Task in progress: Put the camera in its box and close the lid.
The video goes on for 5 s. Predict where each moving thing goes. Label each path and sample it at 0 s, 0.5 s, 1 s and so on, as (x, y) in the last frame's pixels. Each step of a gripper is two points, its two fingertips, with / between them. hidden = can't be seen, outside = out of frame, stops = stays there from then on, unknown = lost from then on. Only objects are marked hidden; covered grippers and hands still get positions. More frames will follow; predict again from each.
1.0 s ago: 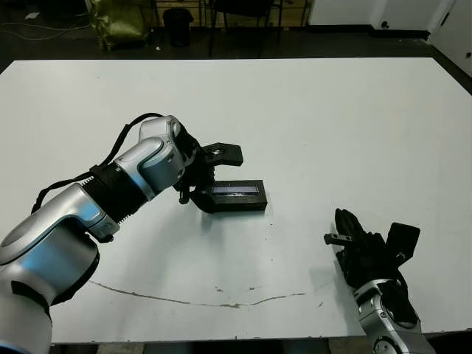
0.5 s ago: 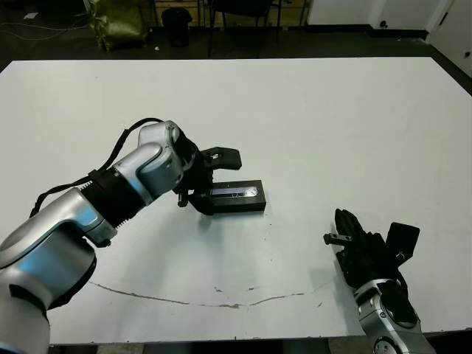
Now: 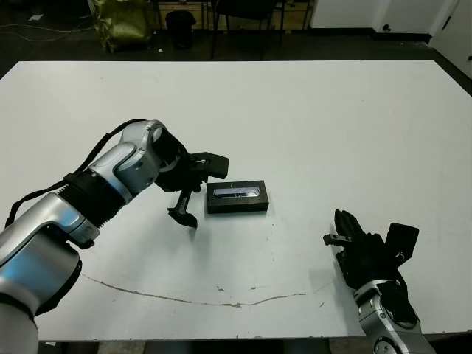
left gripper: (195, 226)/(202, 181) (170, 215)/(164, 173) (160, 149)/(126, 139) (233, 202)/(211, 145) (242, 211)/(221, 159) (251, 220)/(231, 172) (257, 223)/(237, 178) (246, 201)/(224, 152) (235, 179)/(210, 127) (145, 173)/(106, 116) (145, 217)/(111, 167)
right gripper: (324, 240)/(338, 210) (326, 240)/(339, 210) (324, 240)/(337, 210) (323, 240)/(336, 207) (322, 241)/(335, 208) (321, 242)/(334, 209) (321, 242)/(333, 210) (321, 241)/(334, 210) (321, 240)/(334, 209) (323, 237)/(336, 204) (324, 211)/(350, 167)

